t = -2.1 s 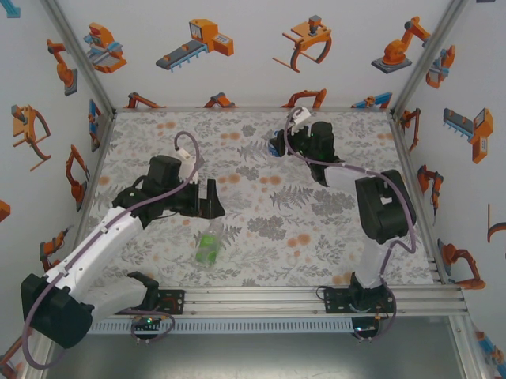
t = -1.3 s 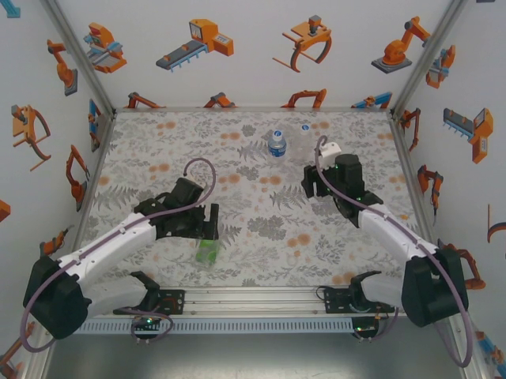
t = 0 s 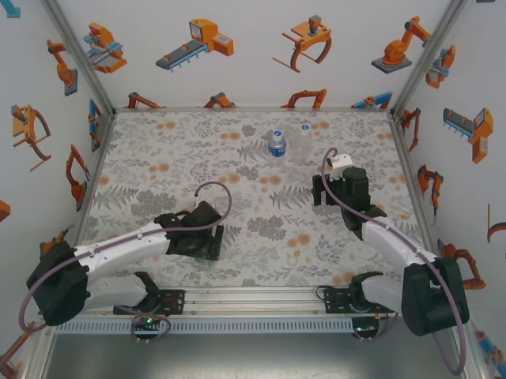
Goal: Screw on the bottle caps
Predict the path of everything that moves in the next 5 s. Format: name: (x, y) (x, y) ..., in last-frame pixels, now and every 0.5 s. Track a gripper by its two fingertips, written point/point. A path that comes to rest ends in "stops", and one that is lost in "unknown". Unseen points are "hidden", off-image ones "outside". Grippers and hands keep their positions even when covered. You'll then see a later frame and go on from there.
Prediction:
clear bottle with green label: (209, 244) (209, 244) hidden (224, 222) (231, 216) (233, 210) (230, 208) stops
robot's left gripper: (198, 240)/(218, 242) (210, 241)/(225, 244) (208, 234)/(222, 238) (219, 216)/(229, 226) (226, 209)/(235, 222) (231, 205)/(237, 220) (228, 201)/(234, 216) stops
robot's right gripper: (315, 179)/(335, 175) (314, 180)/(334, 175) (314, 181)/(333, 177) (318, 178)/(337, 175) (313, 181)/(329, 175) (309, 184)/(321, 182) (295, 225)/(308, 225) (288, 240)/(302, 240) (285, 247)/(298, 246) (287, 248)/(297, 247) (287, 220)/(296, 220)

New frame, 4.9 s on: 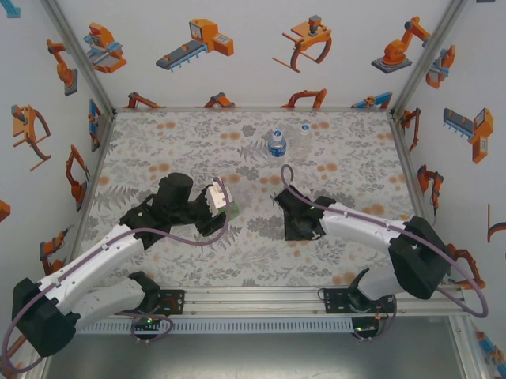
robot's right gripper: (287, 226)/(296, 226) (284, 209)/(292, 209) (281, 208)/(293, 207) (280, 207)/(291, 206) (280, 207)/(291, 206) (280, 208)/(290, 207) (279, 206)/(290, 205) (280, 204)/(292, 203) (281, 207)/(294, 206) (283, 211)/(295, 210) (283, 211)/(290, 211)

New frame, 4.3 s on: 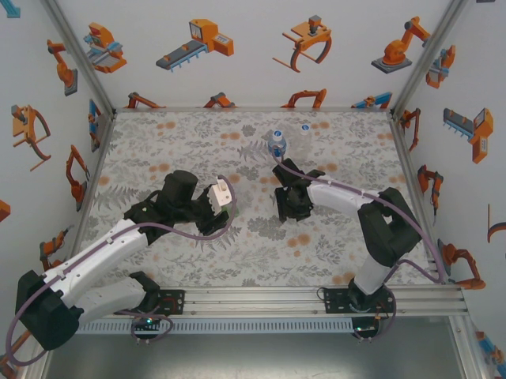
clear bottle with green label: (231, 206) (231, 206) (231, 206) (231, 206) (231, 206) (231, 206) (231, 206) (231, 206) (231, 206) (232, 208) (236, 216)
small translucent bottle cap: (285, 220) (285, 220) (285, 220) (285, 220) (285, 220) (285, 220) hidden hidden hidden hidden (264, 209)
robot's right gripper: (282, 209)/(294, 208) (283, 212)/(294, 211) (277, 208)/(283, 209) (290, 203)/(299, 207) (288, 207)/(300, 207) (279, 208)/(291, 206) (279, 209)/(290, 207) (280, 208)/(290, 207) (281, 205)/(290, 204) (270, 189)/(278, 184) (257, 206)/(259, 196)

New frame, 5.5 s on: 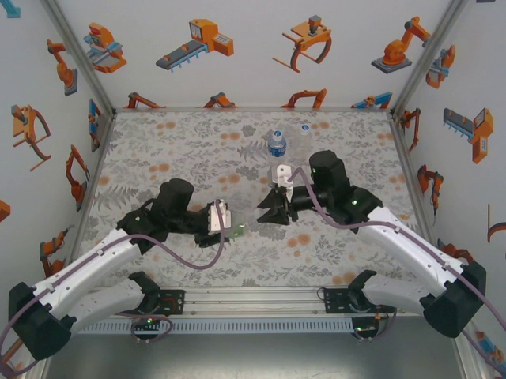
clear bottle with green label: (235, 227) (235, 229) (233, 227) (232, 226) (231, 226) (227, 223) (224, 220) (230, 220) (230, 216) (229, 210) (230, 211)
small translucent bottle cap: (259, 213) (254, 219) (253, 219) (251, 219) (248, 219) (244, 215) (239, 212) (244, 210) (244, 207) (244, 202) (245, 203)
robot's left gripper: (236, 219)/(236, 236) (235, 221)/(235, 238) (233, 220)/(233, 236) (233, 219)/(233, 236) (230, 221)/(231, 237) (226, 217)/(229, 233) (223, 216)/(226, 231) (231, 214)/(233, 230) (230, 207)/(233, 223) stops
robot's right gripper: (254, 213)/(254, 201) (250, 220)/(248, 208) (248, 221)/(247, 209) (248, 221)/(247, 209) (243, 220)/(243, 208) (240, 201)/(245, 197) (242, 196)/(248, 201) (252, 167)/(268, 172) (252, 165)/(263, 167) (252, 181)/(261, 189) (248, 185)/(255, 191)

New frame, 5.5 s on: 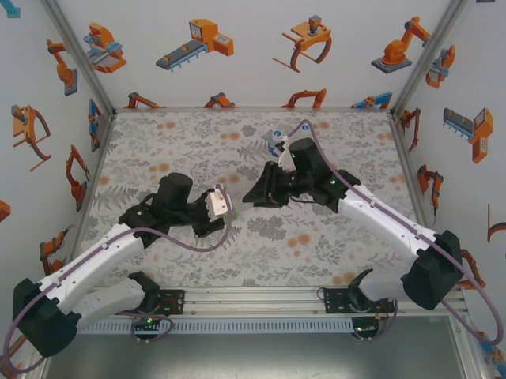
clear bottle with green label: (230, 211) (234, 221) (237, 229) (239, 230) (239, 220) (238, 202) (239, 197) (242, 196) (245, 202) (247, 207) (248, 210)
small translucent bottle cap: (246, 203) (253, 213) (259, 222) (260, 223) (258, 214) (255, 196) (256, 189) (261, 188) (265, 196) (267, 203) (269, 206)
robot's left gripper: (228, 206)/(231, 221) (237, 217)/(237, 233) (239, 225)/(237, 241) (241, 226)/(239, 242) (240, 217)/(238, 232) (240, 193)/(240, 209) (241, 191)/(241, 206) (247, 190)/(246, 206) (249, 195)/(246, 210) (251, 205)/(246, 220) (252, 207)/(247, 222)
robot's right gripper: (248, 186)/(254, 189) (252, 206)/(253, 197) (258, 225)/(256, 213) (258, 228)/(255, 217) (254, 214)/(254, 203) (255, 175)/(260, 173) (260, 172)/(265, 177) (261, 163)/(273, 170) (264, 174)/(274, 163) (263, 211)/(263, 191) (260, 213)/(259, 198)

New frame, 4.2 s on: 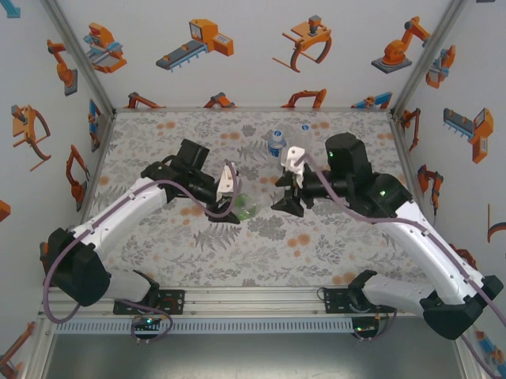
clear bottle with green label: (247, 206) (248, 208) (249, 211) (249, 212) (250, 213) (250, 213) (251, 215) (251, 217) (250, 220) (250, 222) (249, 224)
small translucent bottle cap: (266, 201) (268, 204) (270, 207) (270, 208) (270, 208) (270, 208) (272, 210) (272, 213) (271, 216) (271, 220) (271, 222)
robot's left gripper: (249, 202)/(245, 217) (252, 207)/(247, 222) (252, 208)/(247, 223) (253, 209)/(247, 224) (253, 210)/(247, 224) (253, 210)/(247, 224) (255, 211)/(248, 225) (256, 212)/(249, 226) (256, 216)/(248, 229) (255, 219)/(246, 231) (255, 222)/(245, 233)
robot's right gripper: (266, 198)/(269, 179) (262, 213)/(260, 195) (261, 213)/(259, 200) (261, 214)/(260, 198) (262, 215)/(260, 200) (261, 214)/(260, 201) (265, 217)/(264, 204) (267, 220)/(265, 207) (268, 229)/(264, 216) (269, 234)/(264, 222) (269, 236)/(264, 225)

